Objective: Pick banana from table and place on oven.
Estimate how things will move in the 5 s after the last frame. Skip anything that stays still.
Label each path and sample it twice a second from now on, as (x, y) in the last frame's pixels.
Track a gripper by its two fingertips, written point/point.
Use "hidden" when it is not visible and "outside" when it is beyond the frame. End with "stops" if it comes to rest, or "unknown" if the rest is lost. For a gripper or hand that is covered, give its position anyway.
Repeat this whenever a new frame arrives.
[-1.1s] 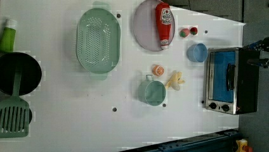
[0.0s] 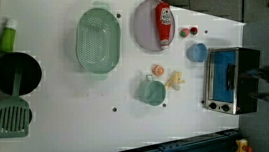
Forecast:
yellow peeled toy banana: (175, 81) (175, 81) (175, 81) (175, 81) (173, 82) (174, 74) (176, 68) stops
black robot gripper: (239, 76)/(248, 94) (192, 78)/(204, 93) (181, 70)/(191, 84) (166, 78)/(176, 89) (163, 82)/(169, 90) (168, 79)/(170, 81) (191, 78)/(194, 81) (240, 77)/(243, 79) (258, 78)/(261, 81) (254, 84)/(257, 86) (254, 82)/(257, 84)

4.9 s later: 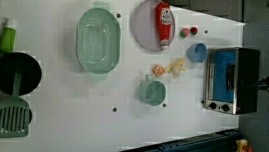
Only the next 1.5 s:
black robot gripper: (253, 85)/(256, 87) (257, 74)/(260, 75) (264, 74)/(266, 75) outside

